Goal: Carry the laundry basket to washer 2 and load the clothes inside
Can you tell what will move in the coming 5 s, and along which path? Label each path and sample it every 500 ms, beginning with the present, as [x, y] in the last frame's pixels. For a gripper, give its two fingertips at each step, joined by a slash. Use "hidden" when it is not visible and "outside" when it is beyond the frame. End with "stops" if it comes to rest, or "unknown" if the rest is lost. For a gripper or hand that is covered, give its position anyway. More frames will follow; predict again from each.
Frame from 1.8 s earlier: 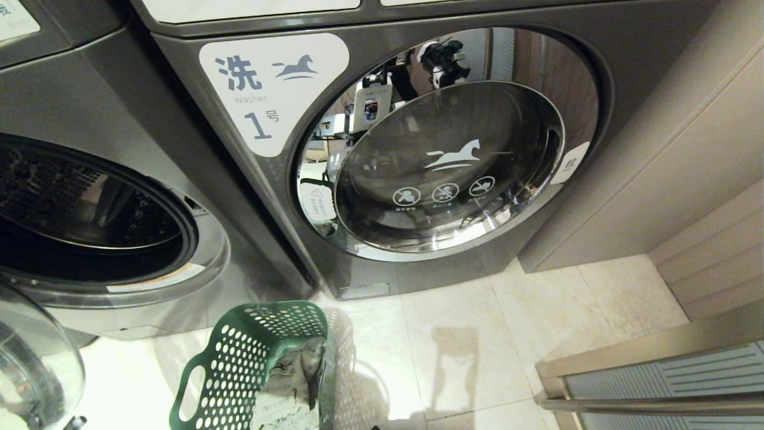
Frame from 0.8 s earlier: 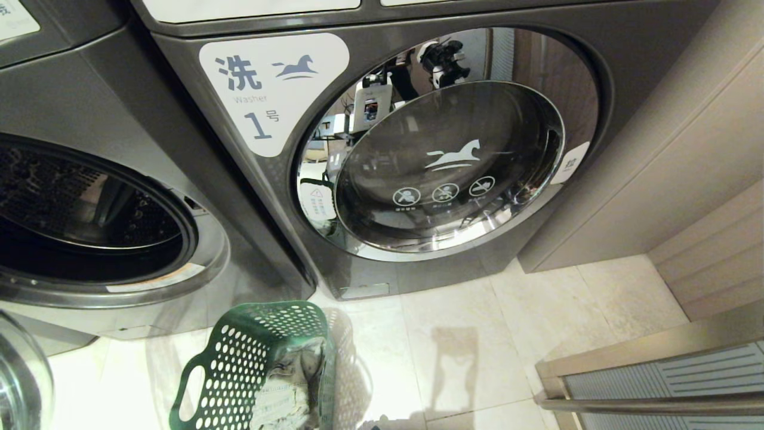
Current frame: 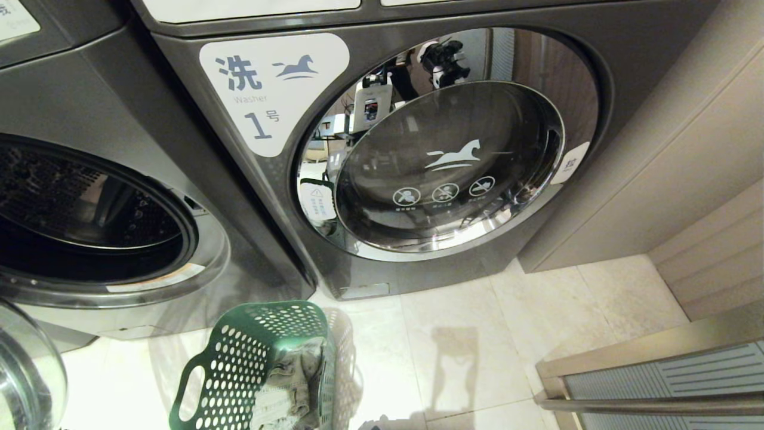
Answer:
round glass washer door: [14, 373] [20, 367] [23, 363] [27, 359] [28, 357] [29, 357] [28, 358] [24, 362] [10, 381] [6, 389] [4, 393]

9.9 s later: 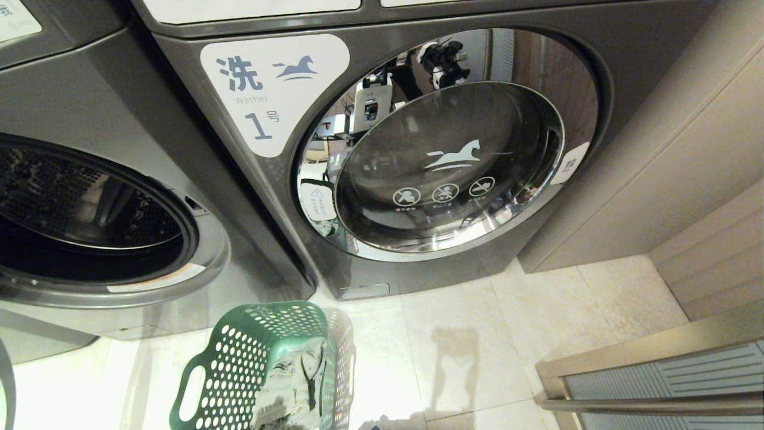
round glass washer door: [2, 397] [4, 377] [6, 358] [7, 340] [10, 340] [12, 340] [18, 341] [31, 342] [43, 336] stops
grey garment: [290, 394] [293, 381] [295, 368] [298, 356] [313, 355] [327, 354] [346, 354] [378, 354] [396, 354] stops

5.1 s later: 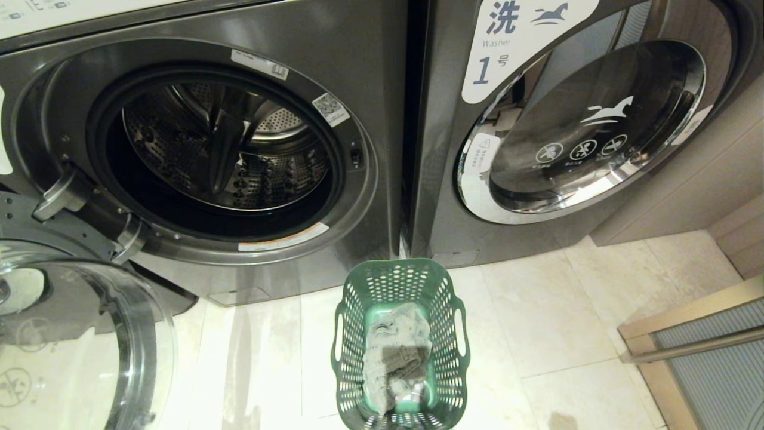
round glass washer door: [45, 334] [59, 325] [107, 289] [134, 269] [139, 265] [145, 262] [238, 230] [335, 209] [354, 205] stops
grey garment: [398, 355] [404, 354] [437, 363] [456, 369] [459, 371] [463, 372] [508, 391] [549, 413] [556, 417] stops

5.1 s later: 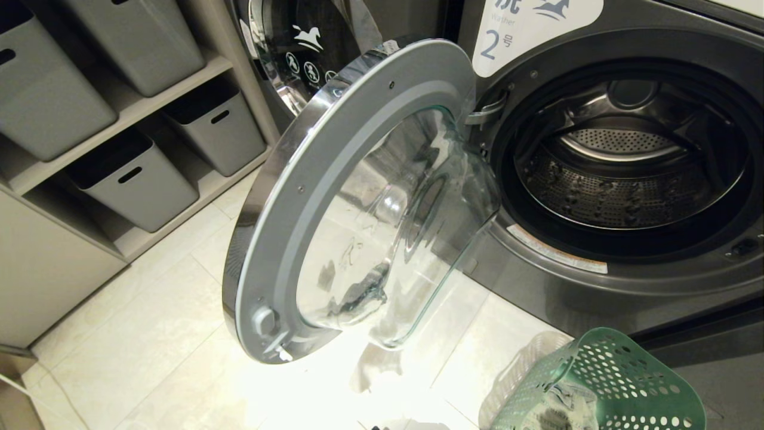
round glass washer door: [355, 205] [355, 205] [355, 205] [345, 190] [332, 182] [318, 176] [312, 174] stops
grey garment: [556, 417] [556, 417] [556, 417] [562, 407] [565, 402] stops
robot's right gripper: outside outside outside outside outside outside outside [744, 329]/[747, 330] [756, 390]/[760, 392] outside outside

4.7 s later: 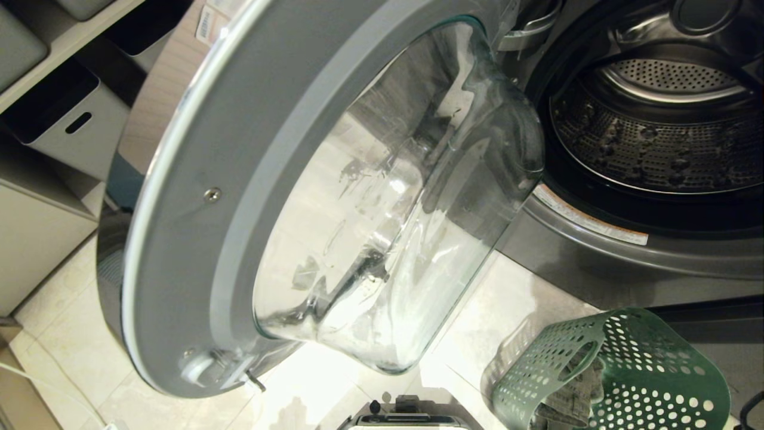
robot's right gripper: outside outside outside outside outside [565, 417]/[594, 421] [551, 416]/[584, 417] [547, 416]/[581, 417] [552, 403]/[588, 400] [560, 403]/[596, 401] [563, 419]/[601, 419]

